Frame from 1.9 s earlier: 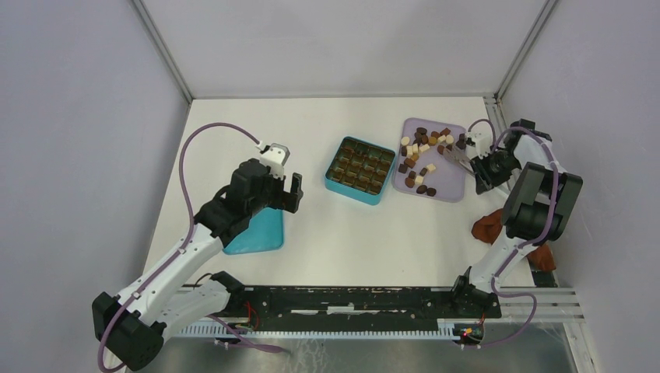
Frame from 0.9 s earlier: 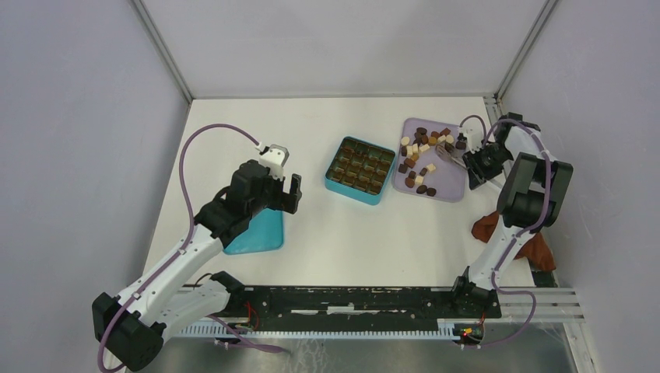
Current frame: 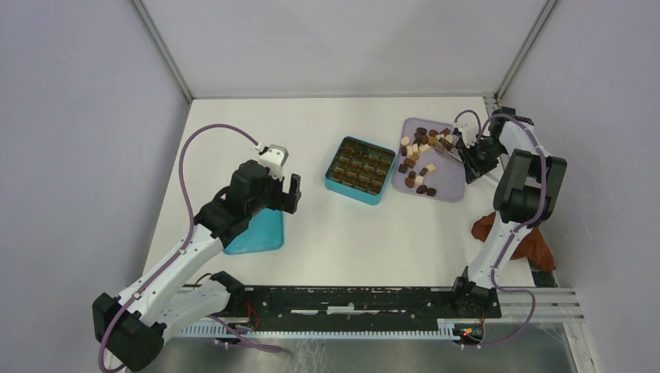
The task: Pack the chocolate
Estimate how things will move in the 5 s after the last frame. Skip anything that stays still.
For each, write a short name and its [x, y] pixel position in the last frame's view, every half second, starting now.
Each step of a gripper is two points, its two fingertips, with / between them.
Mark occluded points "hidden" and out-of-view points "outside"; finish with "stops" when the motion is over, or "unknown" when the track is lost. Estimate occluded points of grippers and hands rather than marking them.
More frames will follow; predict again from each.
metal tongs with white handle: [467, 164] [468, 166] [465, 162] [454, 157] [418, 153] [412, 157] [412, 159] [412, 160] [412, 158] [417, 154] [455, 158]
brown chocolate piece: [438, 146] [438, 147] [432, 143] [417, 137] [378, 135] [373, 140] [374, 142] [374, 145] [373, 150] stops
robot's right gripper: [468, 181]/[474, 178] [469, 184]/[475, 180] [469, 182]/[474, 178] [454, 173]/[459, 169] [417, 169]/[421, 164] [413, 176]/[417, 171] [412, 177]/[417, 171] [412, 177]/[416, 171] [411, 177]/[416, 171] [415, 169]/[419, 164] [456, 174]/[461, 171]

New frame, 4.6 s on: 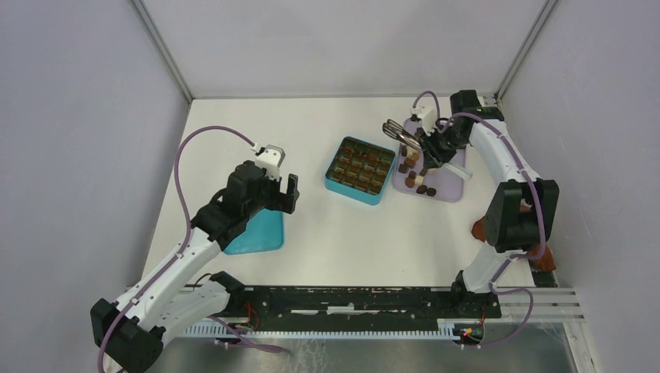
metal tongs with white handle: [428, 150] [465, 161] [463, 167] [462, 167] [460, 166] stops
robot's left gripper: [269, 183]/[297, 192] [269, 184]/[297, 192] [269, 184]/[297, 193] [269, 184]/[297, 193] [269, 184]/[297, 193] [269, 184]/[297, 193] [269, 184]/[297, 193] [269, 184]/[297, 193] [269, 184]/[297, 193] [279, 185]/[306, 194] [316, 173]/[329, 174]
robot's right gripper: [425, 166]/[430, 162] [460, 177]/[465, 174] [462, 185]/[467, 180] [461, 188]/[468, 182] [460, 183]/[467, 177] stops

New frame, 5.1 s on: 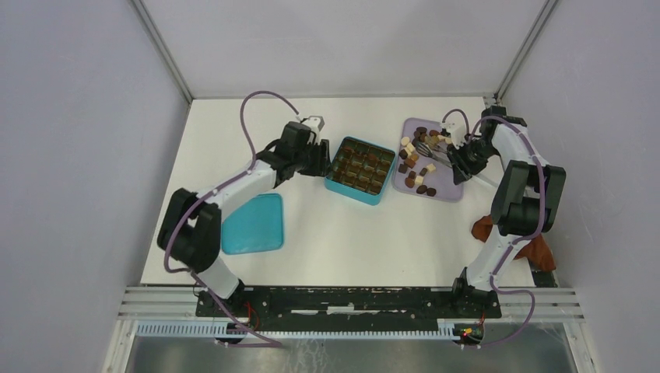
metal tongs with white handle: [456, 164] [456, 165] [455, 163] [457, 161] [456, 157] [456, 156] [456, 156] [455, 159] [438, 171] [426, 181] [427, 185]
teal chocolate box: [360, 170] [360, 170] [359, 171] [353, 178] [352, 182] [353, 179] [355, 179] [351, 185] stops
brown chocolate piece: [371, 154] [371, 154] [370, 155] [365, 163] [364, 166] [367, 162] [367, 162] [364, 170] stops
white chocolate square: [420, 146] [419, 147] [418, 145] [418, 141] [416, 135] [416, 133] [416, 133] [416, 136] [397, 151] [384, 164] [386, 170]
robot's left gripper: [320, 167]/[333, 169] [331, 163]/[339, 164] [334, 166]/[334, 166] [324, 172]/[324, 172] [324, 176]/[324, 176] [321, 173]/[321, 173] [319, 171]/[319, 171] [322, 181]/[322, 181] [327, 184]/[328, 184] [321, 180]/[332, 183] [314, 161]/[329, 164]
robot's right gripper: [456, 182]/[462, 177] [455, 182]/[461, 177] [455, 181]/[462, 175] [456, 176]/[462, 170] [453, 173]/[459, 166] [452, 171]/[458, 164] [452, 171]/[458, 164] [451, 174]/[457, 168] [438, 182]/[444, 175] [426, 200]/[430, 193] [427, 202]/[431, 194]

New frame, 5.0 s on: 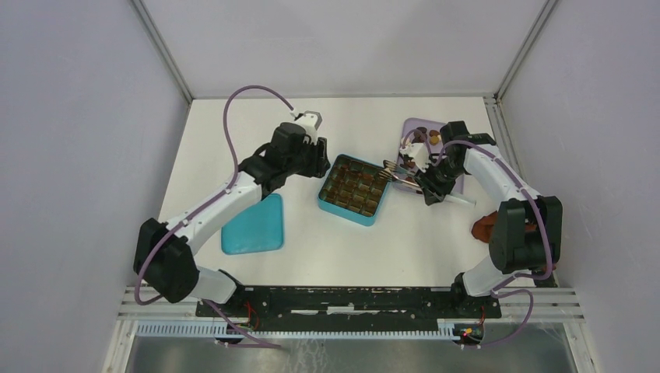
metal tongs with white handle: [427, 185] [427, 185] [427, 185] [426, 185] [429, 183] [435, 179] [440, 174] stops
robot's left gripper: [315, 162]/[329, 165] [300, 160]/[319, 165] [295, 168]/[314, 173] [294, 169]/[314, 174] [294, 162]/[319, 170] [276, 152]/[299, 155] [265, 172]/[289, 174] stops
robot's right gripper: [427, 202]/[431, 195] [426, 200]/[430, 193] [426, 202]/[430, 195] [425, 204]/[430, 194] [421, 185]/[427, 178] [455, 183]/[463, 178] [439, 188]/[445, 183] stops

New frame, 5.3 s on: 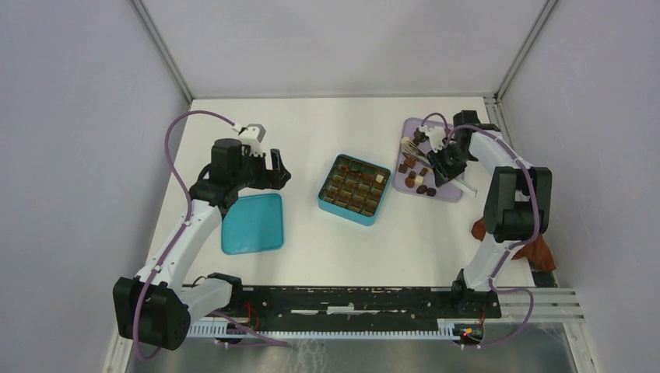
metal tongs with white handle: [439, 170] [419, 172] [398, 174] [381, 176] [380, 179] [379, 180] [379, 182] [407, 167] [435, 168] [453, 171] [452, 166]
dark chocolate piece: [405, 149] [380, 153] [355, 157] [334, 162] [336, 167] stops
robot's right gripper: [438, 184]/[443, 181] [440, 181]/[445, 178] [414, 177]/[417, 172] [380, 191]/[383, 186] [382, 195]/[385, 190] [382, 196]/[385, 191] [382, 198]/[386, 191] [395, 184]/[399, 177] [448, 185]/[455, 181] [448, 185]/[455, 181] [444, 182]/[450, 178]

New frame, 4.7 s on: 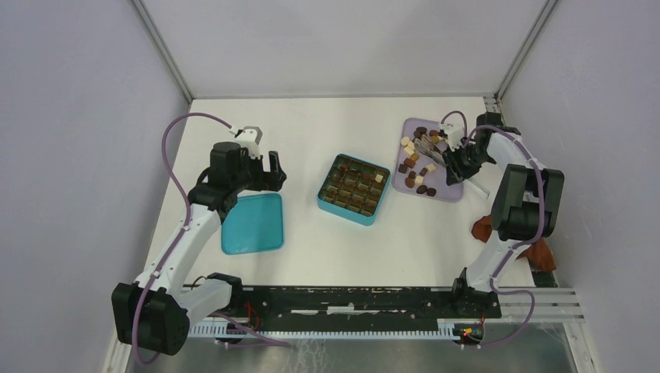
metal tongs with white handle: [454, 168] [451, 166] [450, 163] [450, 159] [449, 155] [406, 171] [393, 183] [397, 182] [408, 172] stops
brown chocolate piece: [418, 138] [418, 138] [418, 137] [418, 134] [415, 132] [361, 153] [346, 171] stops
robot's left gripper: [259, 173]/[285, 175] [259, 173]/[285, 175] [259, 173]/[285, 175] [259, 173]/[285, 175] [259, 173]/[285, 175] [258, 173]/[284, 176] [259, 173]/[285, 176] [263, 174]/[288, 178] [304, 179]/[319, 181] [320, 181]/[326, 182] [328, 183]/[328, 183]
robot's right gripper: [448, 183]/[454, 179] [444, 181]/[449, 177] [446, 178]/[452, 174] [446, 179]/[451, 176] [447, 170]/[452, 166] [406, 186]/[408, 180] [397, 199]/[399, 193] [398, 200]/[401, 194] [409, 186]/[412, 180] stops

